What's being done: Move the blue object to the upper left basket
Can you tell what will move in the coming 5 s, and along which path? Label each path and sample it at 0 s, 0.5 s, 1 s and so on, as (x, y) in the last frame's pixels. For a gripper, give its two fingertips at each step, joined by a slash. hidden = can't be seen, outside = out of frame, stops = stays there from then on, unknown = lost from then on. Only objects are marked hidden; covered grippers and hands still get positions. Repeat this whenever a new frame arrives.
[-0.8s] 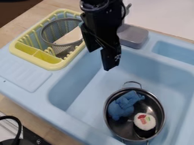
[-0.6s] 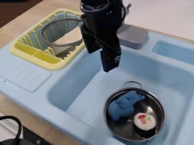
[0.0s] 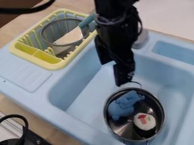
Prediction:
blue plush toy: (124, 105) (124, 105) (124, 105) (124, 105) (124, 105) (124, 105) (124, 106) (123, 107) (121, 101) (117, 86) (95, 66)
black robot gripper: (104, 63)/(119, 85) (120, 79)/(137, 110) (119, 82)/(136, 111) (118, 85)/(136, 112) (118, 87)/(136, 114) (119, 89)/(137, 115) (123, 94)/(135, 110) (125, 98)/(131, 104) (123, 90)/(128, 97) (118, 76)/(123, 83) (96, 56)/(101, 61)

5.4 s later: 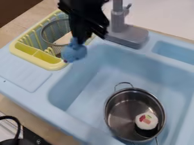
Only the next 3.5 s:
blue plush toy: (75, 48) (64, 30) (66, 26) (61, 29) (55, 32) (55, 33) (55, 34) hidden
black robot gripper: (75, 38)/(80, 44) (62, 21)/(69, 25) (64, 17)/(69, 21) (58, 19)/(68, 23) (52, 20)/(67, 25) (54, 26)/(74, 35) (55, 35)/(78, 46) (55, 46)/(76, 59)

